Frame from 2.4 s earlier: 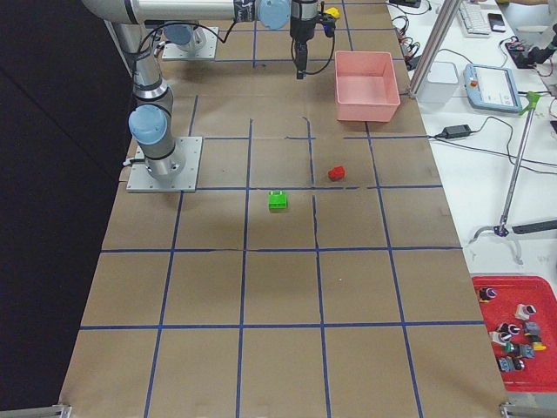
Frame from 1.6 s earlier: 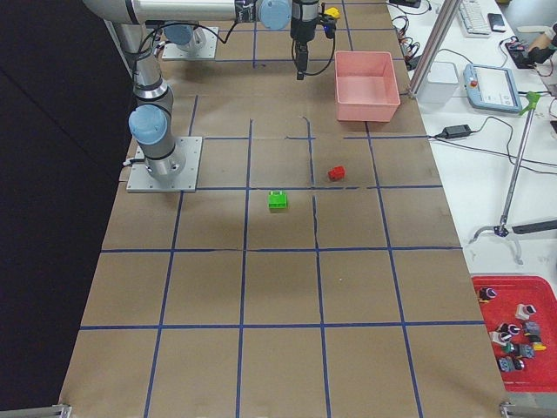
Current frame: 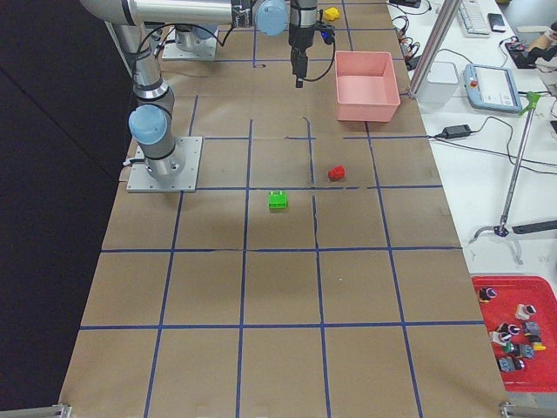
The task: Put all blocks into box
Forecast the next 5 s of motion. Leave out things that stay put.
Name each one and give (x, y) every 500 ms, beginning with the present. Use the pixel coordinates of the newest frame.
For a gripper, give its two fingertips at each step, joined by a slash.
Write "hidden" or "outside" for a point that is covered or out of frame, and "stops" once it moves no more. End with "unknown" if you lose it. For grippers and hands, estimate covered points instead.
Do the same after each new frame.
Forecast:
green block: (278, 200) (278, 200) (278, 200) (278, 200) (278, 200) (278, 200) (278, 200) (278, 200) (278, 200) (288, 195) (308, 176)
robot's left gripper: outside outside outside outside (284, 4)/(275, 10) (284, 8)/(276, 14) stops
robot's right gripper: (296, 76)/(299, 88) (289, 95)/(294, 107) (277, 142)/(281, 158) (277, 165)/(277, 185) (278, 178)/(277, 199) (277, 188)/(278, 208) (275, 188)/(276, 208) (275, 190)/(276, 210) (275, 192)/(276, 209) (279, 195)/(279, 208) (308, 173)/(311, 186)

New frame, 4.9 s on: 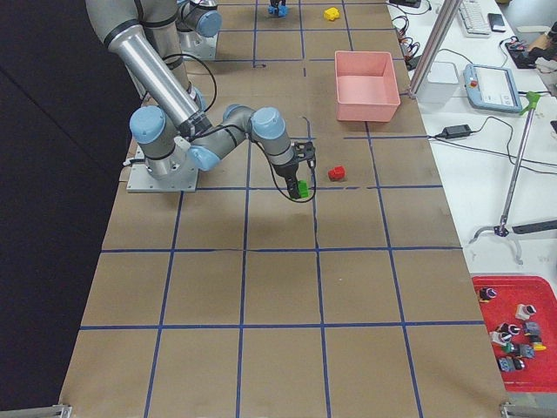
green block: (298, 189) (333, 141) (347, 114) (359, 87) (365, 79) (365, 87) (364, 96) stops
blue block: (278, 10) hidden hidden hidden hidden hidden hidden hidden (366, 83) stops
robot's left gripper: (285, 13)/(279, 17) outside/(286, 4) outside outside outside (357, 5)/(360, 11) (367, 35)/(370, 41) (368, 56)/(371, 63) (368, 62)/(372, 71) (366, 29)/(372, 39) outside/(362, 1)
robot's right gripper: (297, 184)/(299, 198) (327, 139)/(335, 151) (347, 87)/(359, 96) (359, 71)/(371, 79) (361, 70)/(373, 78) (362, 64)/(380, 75) (369, 76)/(387, 87) (359, 110)/(372, 126) (343, 145)/(347, 164) (334, 163)/(337, 181) (335, 167)/(338, 185)

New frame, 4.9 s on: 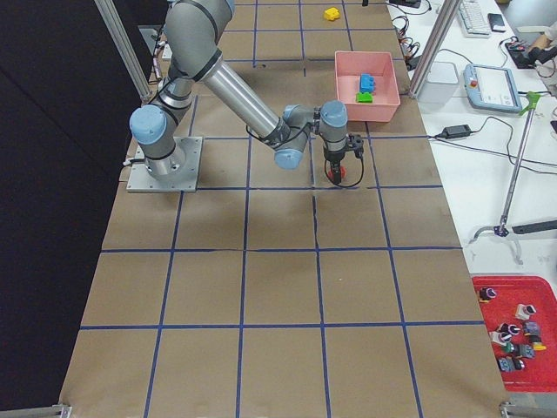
red block: (337, 173) (337, 173) (337, 173) (351, 146) (367, 116) (382, 85) (377, 83) (366, 87) stops
robot's left gripper: (358, 1)/(365, 10) outside outside outside outside (330, 6)/(345, 11) (326, 13)/(340, 19) (325, 17)/(338, 22) (328, 17)/(336, 21) (331, 8)/(339, 12) outside
robot's right gripper: (334, 167)/(336, 185) (339, 166)/(341, 184) (334, 172)/(335, 181) (338, 168)/(340, 175) (369, 133)/(374, 138) (383, 89)/(390, 93) (380, 78)/(386, 82) (367, 79)/(375, 88) (366, 70)/(378, 85) (345, 63)/(354, 81) (301, 40)/(309, 59)

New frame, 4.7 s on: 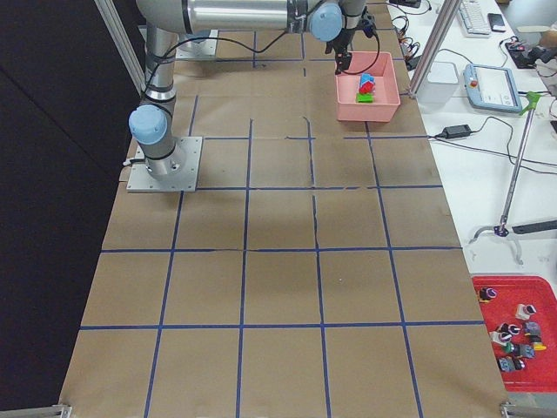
yellow block: hidden hidden (356, 1) (363, 28) (372, 58) (379, 84) stops
robot's left gripper: outside/(341, 2) outside (352, 1)/(358, 6) (366, 39)/(374, 44) (369, 70)/(377, 76) (368, 62)/(380, 71) (359, 22)/(369, 32) outside outside outside outside
robot's right gripper: (328, 55)/(337, 74) (288, 41)/(293, 59) (276, 58)/(278, 75) (276, 60)/(277, 77) stops

